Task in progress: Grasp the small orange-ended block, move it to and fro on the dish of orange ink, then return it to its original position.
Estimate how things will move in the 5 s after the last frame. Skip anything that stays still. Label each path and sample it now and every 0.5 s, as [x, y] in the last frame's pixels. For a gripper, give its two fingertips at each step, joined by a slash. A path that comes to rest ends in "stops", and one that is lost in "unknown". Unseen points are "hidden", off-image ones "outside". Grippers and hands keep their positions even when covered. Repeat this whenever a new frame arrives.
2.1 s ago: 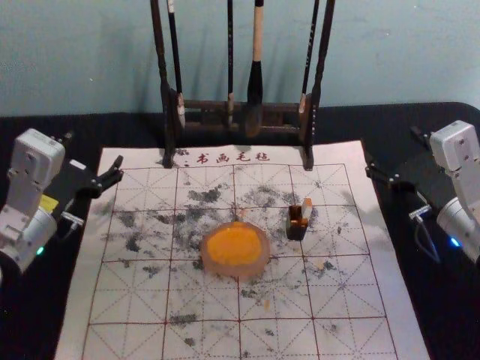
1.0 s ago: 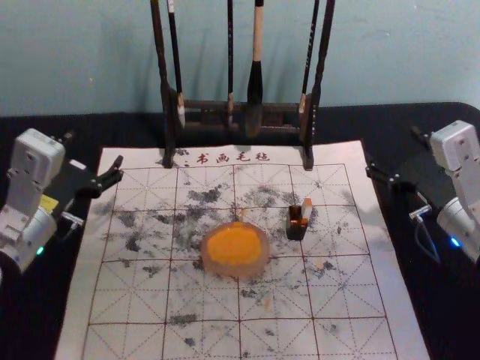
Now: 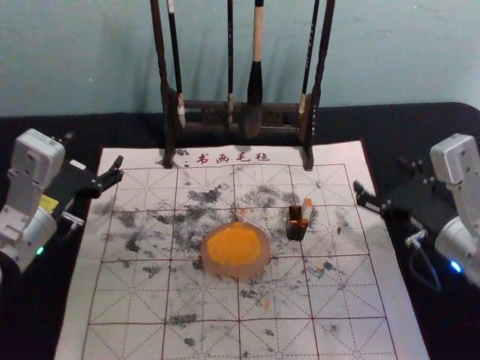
small orange ink stick: [305, 213] [305, 213] [305, 213] [305, 213] [305, 213] [305, 213] [306, 213] [307, 212] [293, 200] [276, 185] [261, 177]
robot's right gripper: [358, 180]/[400, 156] [324, 224]/[361, 198] [296, 218]/[336, 196] [290, 211]/[330, 194] [288, 210]/[329, 193] [295, 206]/[321, 196] [305, 203]/[313, 200] [307, 203]/[312, 201] [307, 182]/[313, 180] [302, 150]/[307, 146] [257, 168]/[261, 162]

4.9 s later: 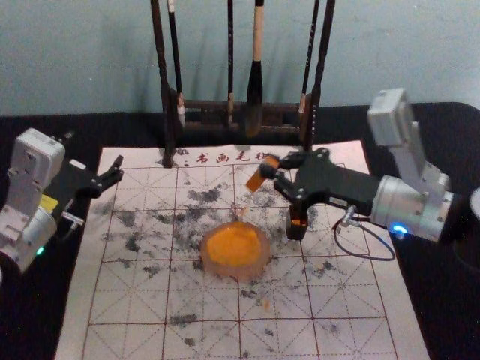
small orange ink stick: [263, 173] [253, 191] [243, 210] [238, 218] [238, 221] [237, 224] [241, 222] [250, 227] [241, 233] [232, 239] [226, 243]
robot's right gripper: [265, 162]/[269, 156] [237, 188]/[240, 182] [236, 206]/[238, 200] [232, 214]/[234, 208] [231, 217]/[232, 211] [232, 217]/[234, 210] [236, 214]/[238, 208] [244, 220]/[246, 213] [245, 229]/[246, 222] [232, 238]/[233, 231] [219, 233]/[220, 226]

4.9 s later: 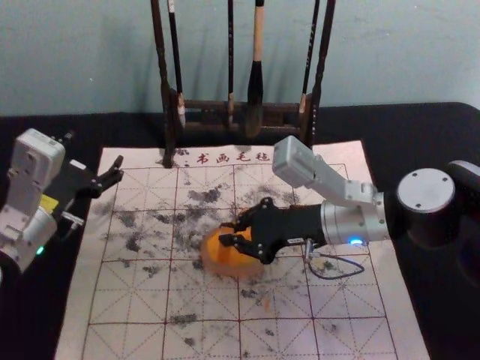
small orange ink stick: [225, 244] [231, 238] [238, 232] [244, 226] [245, 237] [239, 245] [230, 243] [226, 233] [233, 228] [238, 235] [244, 242]
robot's right gripper: [221, 236]/[222, 229] [217, 222]/[218, 215] [226, 216]/[228, 209] [239, 218]/[240, 212] [241, 229]/[243, 223] [233, 237]/[234, 230] [223, 234]/[224, 228] [218, 224]/[220, 218] [228, 217]/[230, 211] [241, 221]/[243, 215] [243, 231]/[244, 224]

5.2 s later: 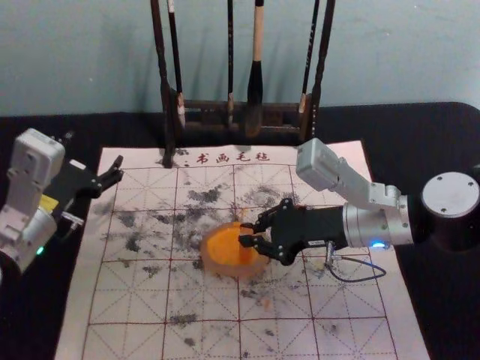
small orange ink stick: [246, 245] [237, 240] [229, 236] [230, 232] [239, 220] [250, 184] [293, 151] [312, 177] [313, 194] [309, 201] [307, 204]
robot's right gripper: [240, 236]/[241, 229] [226, 238]/[227, 231] [217, 228]/[218, 221] [225, 221]/[226, 215] [231, 216]/[233, 209] [246, 175]/[249, 170] [293, 138]/[297, 134] [314, 168]/[319, 164] [313, 180]/[318, 176] [308, 189]/[313, 185] [307, 192]/[312, 188]

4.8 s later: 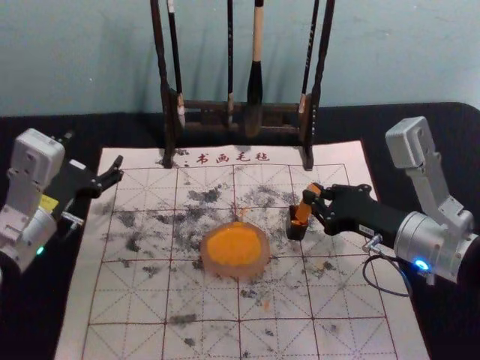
small orange ink stick: [307, 203] [307, 205] [306, 208] [304, 212] [301, 216] [301, 215] [303, 213] stops
robot's right gripper: [307, 191]/[312, 187] [308, 194]/[313, 190] [306, 194]/[311, 190] [301, 202]/[306, 198] [299, 208]/[304, 205] [299, 209]/[304, 205] [289, 213]/[309, 198] [285, 200]/[320, 173] [324, 137]/[368, 114] [339, 174]/[383, 154] [339, 171]/[383, 151]

